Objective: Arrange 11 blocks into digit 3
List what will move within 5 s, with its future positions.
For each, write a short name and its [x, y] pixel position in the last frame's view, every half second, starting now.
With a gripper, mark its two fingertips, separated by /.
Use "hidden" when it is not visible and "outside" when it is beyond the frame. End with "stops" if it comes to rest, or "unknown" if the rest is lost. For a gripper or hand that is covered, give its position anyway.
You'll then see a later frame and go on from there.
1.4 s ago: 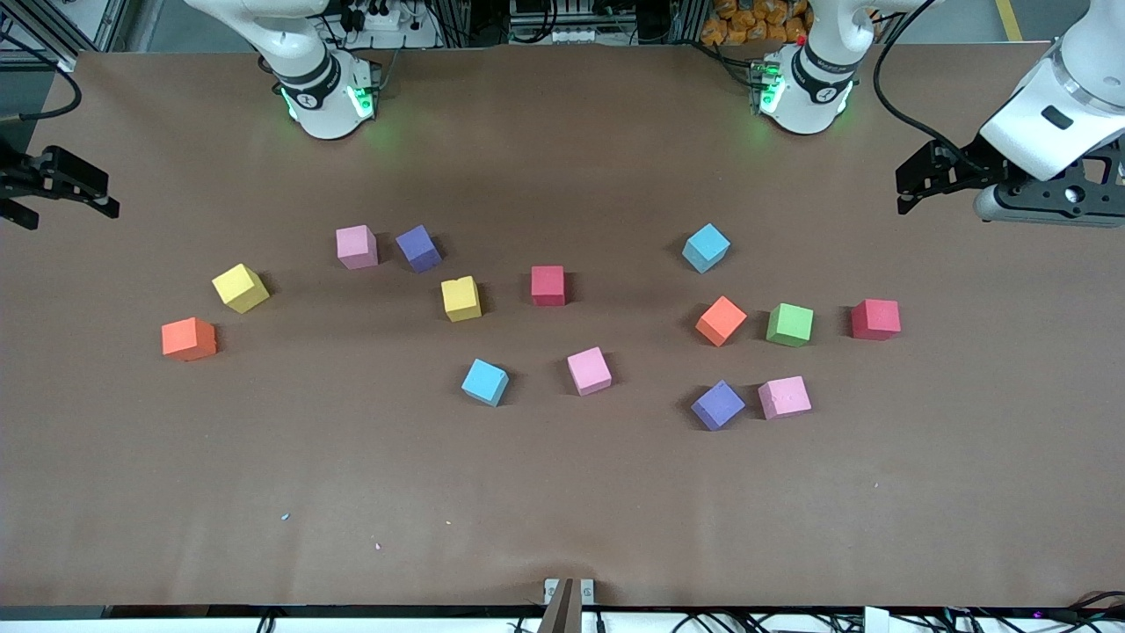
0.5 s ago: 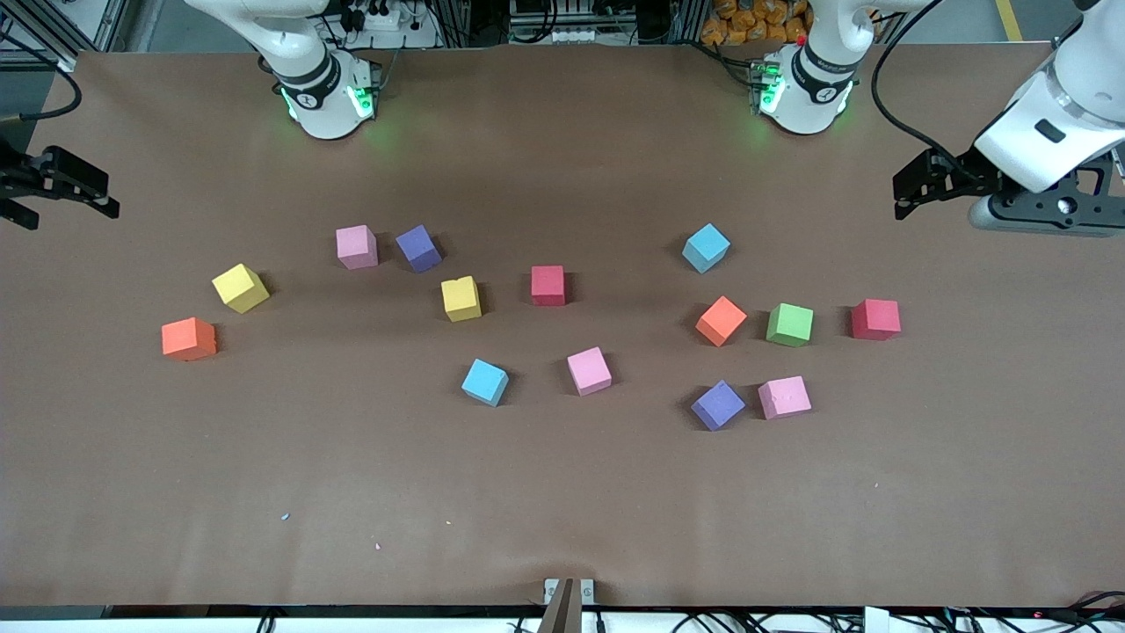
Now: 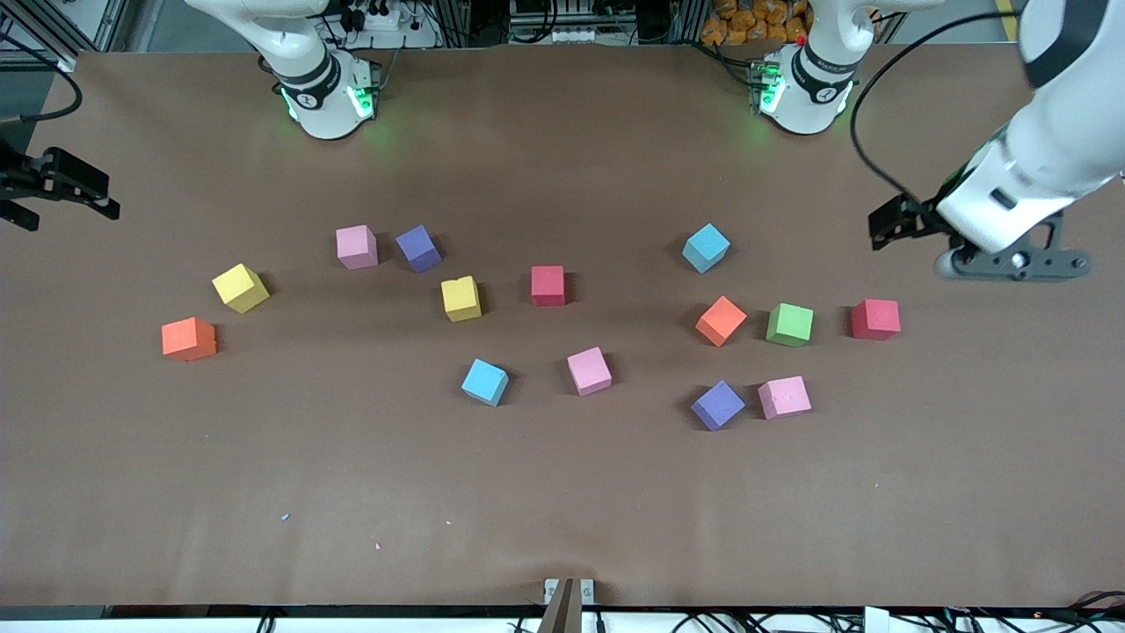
orange cube: [721, 320] [721, 320] [721, 320] [721, 320] [721, 320] [718, 321] [689, 298] [656, 271] [618, 234] [579, 193] [560, 192]
robot's left gripper: [873, 248]/[944, 249] [804, 286]/[863, 279] [777, 299]/[828, 283] [751, 326]/[791, 300] [720, 336]/[755, 308] [709, 337]/[742, 308] [706, 337]/[728, 317] [665, 298]/[692, 281] [592, 225]/[622, 218] [563, 191]/[591, 189] [541, 194]/[569, 193]
robot's right gripper: [42, 224]/[116, 213] [46, 228]/[120, 218] [57, 237]/[129, 226] [67, 238]/[138, 227] [97, 232]/[167, 218] [246, 251]/[309, 234] [359, 281]/[409, 262] [401, 266]/[443, 246] [392, 256]/[433, 237] [394, 258]/[433, 239] [403, 253]/[426, 242]

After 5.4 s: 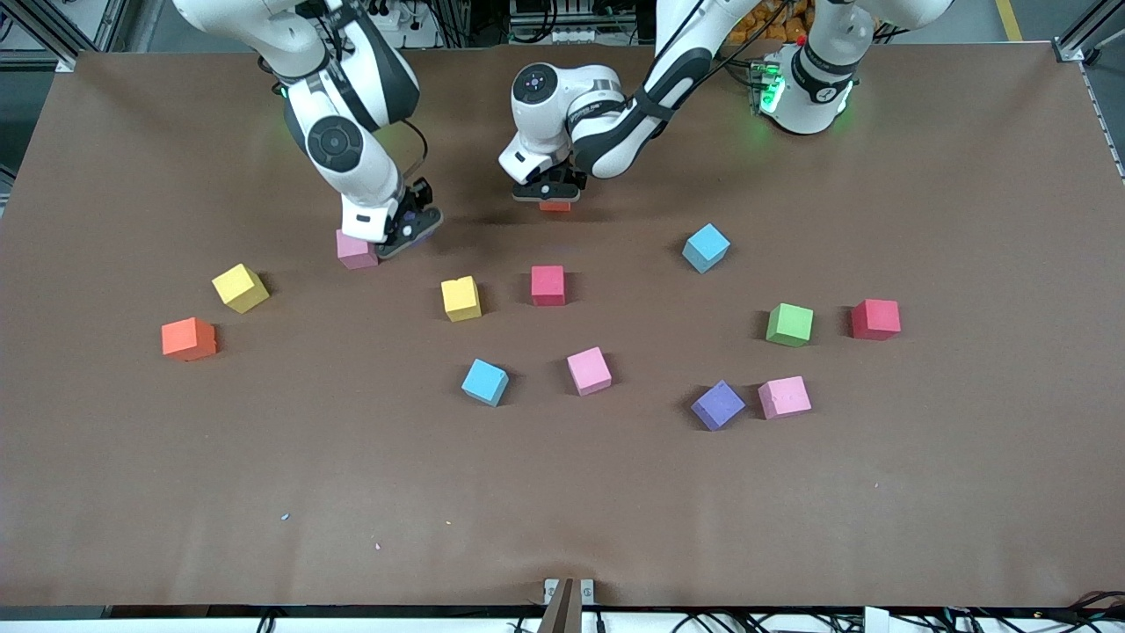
purple cube: [410, 229] [415, 205] [424, 195] [462, 177] [490, 179] [503, 188] [519, 192] hidden hidden hidden hidden
robot's left gripper: [541, 193]/[567, 193] [528, 194]/[569, 193] [535, 224]/[580, 219] [540, 276]/[586, 273] [533, 290]/[578, 287] [526, 292]/[571, 289] [523, 296]/[568, 293] [521, 296]/[567, 294] [525, 293]/[570, 288] [525, 290]/[566, 283] [541, 294]/[566, 282]
robot's right gripper: [397, 229]/[420, 215] [401, 212]/[417, 191] [413, 208]/[418, 183] [452, 187]/[455, 163] [481, 187]/[485, 166] [502, 197]/[507, 175] [517, 203]/[523, 182] stops

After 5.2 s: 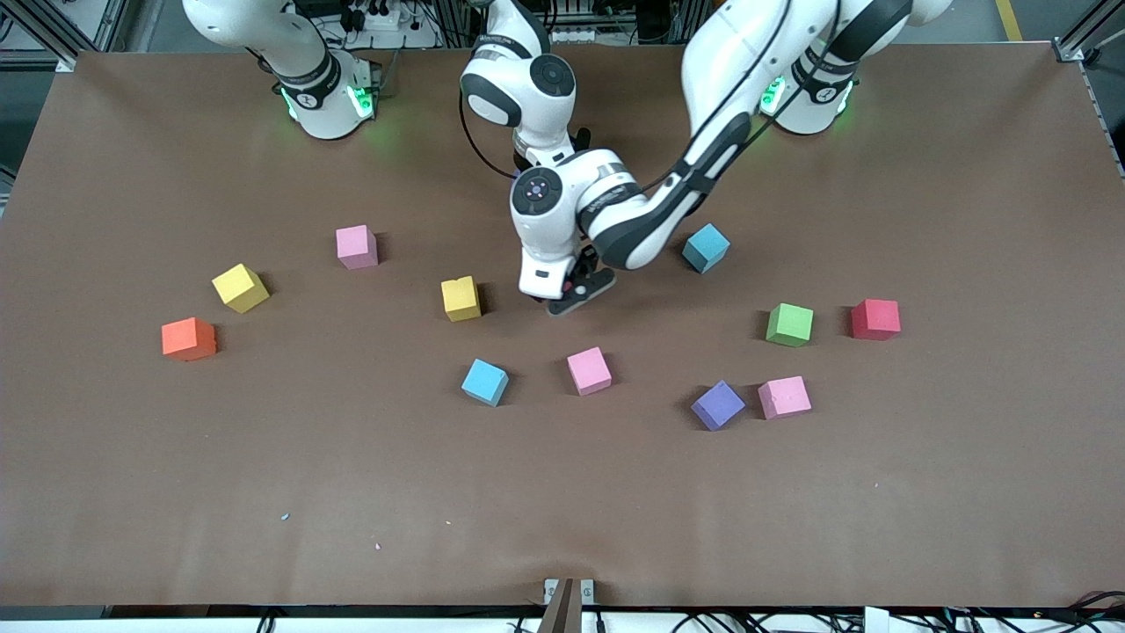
red cube: hidden [614, 277] [624, 260] [634, 243] [626, 227] [609, 212] [599, 197] [593, 191] stops
robot's left gripper: [555, 298]/[578, 284] [612, 286]/[632, 267] [640, 277]/[656, 256] [640, 253]/[650, 230] [631, 236]/[632, 212] [611, 218]/[608, 195] [599, 197]/[598, 175] [598, 200]/[597, 178] [597, 205]/[595, 183] stops
robot's right gripper: [524, 201]/[529, 180] [514, 206]/[522, 170] [492, 209]/[505, 172] [435, 259]/[463, 224] [392, 288]/[436, 265] [382, 313]/[433, 300] [378, 328]/[429, 317] [400, 333]/[447, 322] [430, 318]/[474, 305] [437, 308]/[481, 293] [443, 295]/[483, 275]

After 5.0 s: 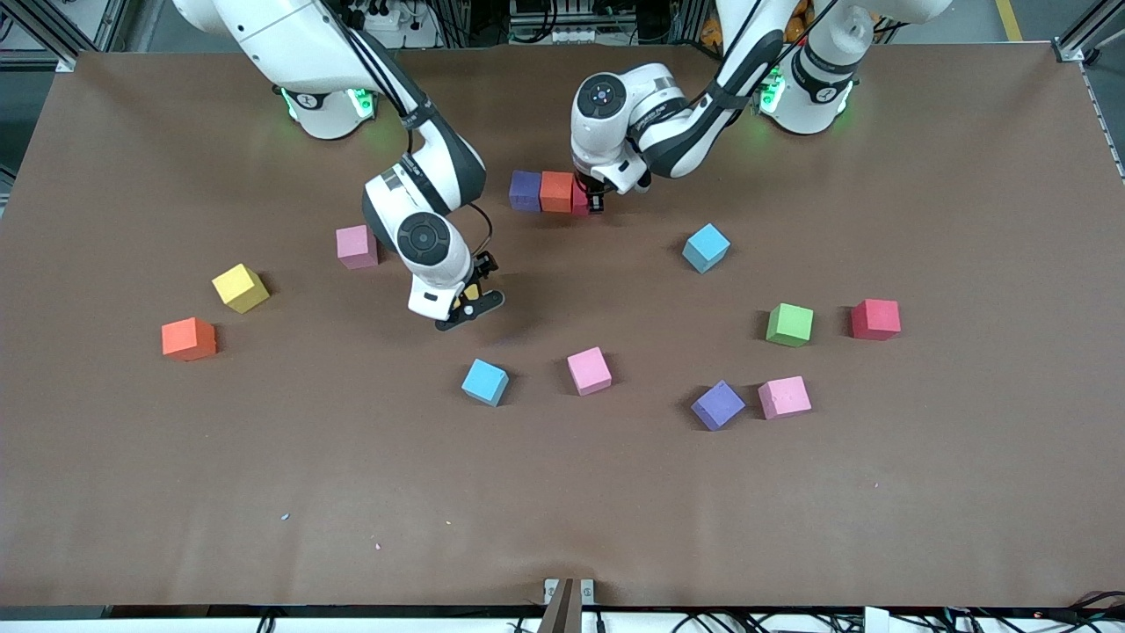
yellow cube: [464, 288] [464, 287] [469, 274] [492, 240] [518, 223] stops
light blue cube: [707, 248] [707, 248] [707, 248] [707, 248] [707, 248] [707, 248] [707, 248] hidden [707, 248] [709, 254] [718, 288]
robot's left gripper: [592, 209]/[590, 186] [592, 215]/[591, 181] [581, 188]/[584, 150] [597, 206]/[600, 166] [668, 284]/[674, 238] [696, 291]/[717, 251] [690, 273]/[718, 239] [690, 262]/[719, 230] [693, 264]/[722, 233] [698, 265]/[716, 245] [714, 306]/[729, 283]
robot's right gripper: [443, 295]/[483, 275] [453, 294]/[479, 281] [450, 281]/[477, 272] [482, 243]/[507, 239] [506, 218]/[531, 216] [502, 219]/[526, 218] [507, 221]/[531, 219] [509, 219]/[532, 218] [511, 216]/[535, 215] [511, 213]/[534, 213] [502, 213]/[540, 213]

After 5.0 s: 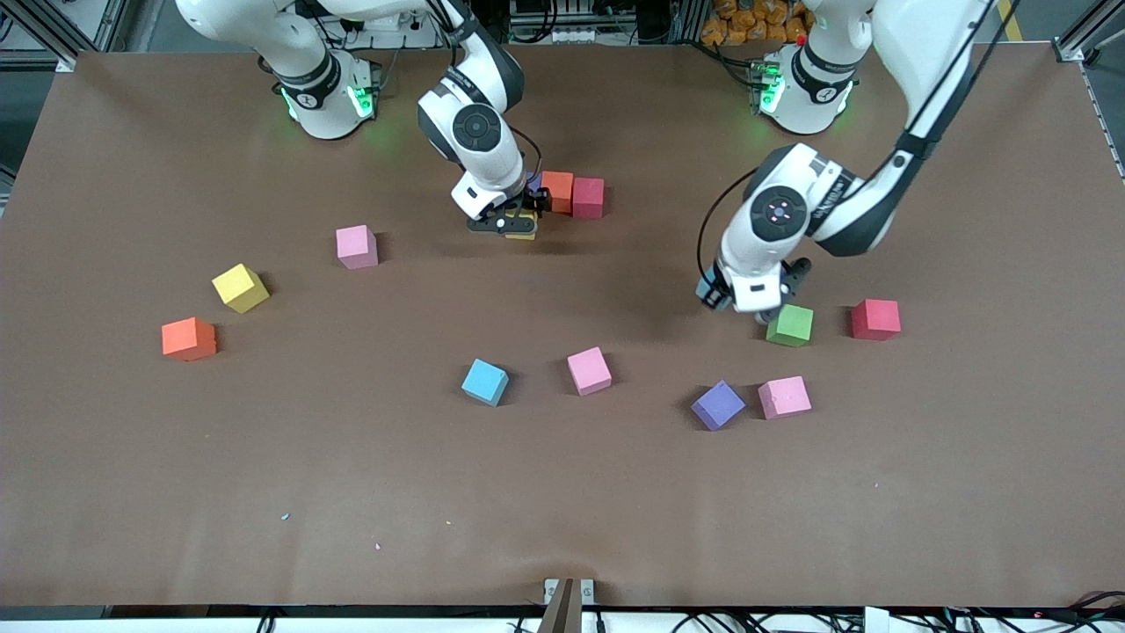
light blue cube: [717, 285] [726, 322] [739, 347] [754, 367] [762, 375] [767, 378] [777, 384] [766, 381] [739, 367] [721, 361] [703, 356]
light blue cube: [485, 382] [485, 382] [485, 382] [485, 382] [486, 383] [482, 381] [482, 367] [490, 333] [493, 301] [503, 279] [514, 256]
robot's left gripper: [712, 302]/[728, 279] [721, 344]/[733, 319] [734, 365]/[744, 338] [758, 390]/[765, 362] [762, 396]/[769, 367] [769, 399]/[774, 370] [785, 407]/[789, 378] [776, 404]/[778, 373] [728, 384]/[732, 354] [716, 380]/[721, 351] [703, 374]/[706, 345]
robot's right gripper: [503, 213]/[539, 213] [498, 222]/[542, 222] [459, 281]/[503, 289] [458, 336]/[500, 348] [465, 378]/[505, 395] [463, 384]/[500, 397] [461, 375]/[488, 384] [479, 339]/[507, 344] [482, 301]/[509, 299] [499, 273]/[525, 269] [502, 265]/[527, 263]

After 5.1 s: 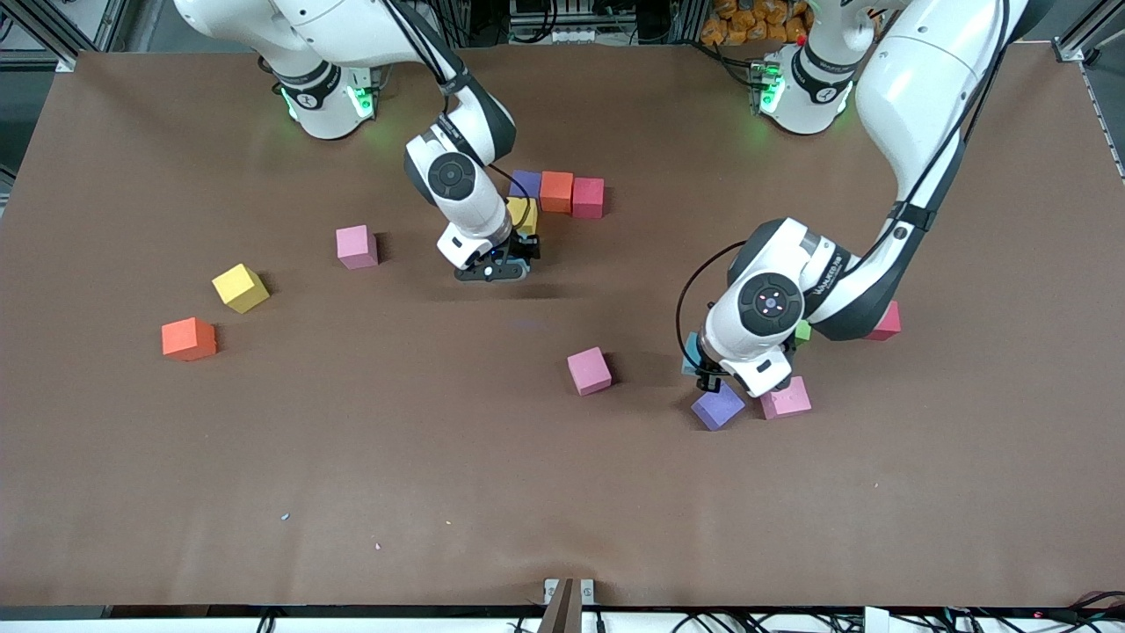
light blue cube: [701, 355] [690, 350] [680, 344] [675, 343] [656, 338] [612, 307] [573, 251] [570, 245] [565, 247] [560, 249] [552, 248]
robot's left gripper: [701, 373]/[705, 345] [689, 368]/[693, 339] [679, 363]/[683, 334] [674, 360]/[678, 332] [660, 357]/[661, 329] [613, 322]/[614, 296] [572, 263]/[575, 239] [569, 259]/[571, 236] [565, 260]/[566, 237] [560, 265]/[561, 242] [552, 264]/[553, 241]
robot's right gripper: [503, 264]/[528, 262] [508, 254]/[533, 253] [507, 252]/[532, 251] [501, 251]/[536, 251] [471, 264]/[515, 262] [399, 270]/[444, 262] [338, 263]/[381, 252] [324, 249]/[367, 238] [322, 250]/[363, 239] [323, 248]/[364, 238] [320, 241]/[361, 230]

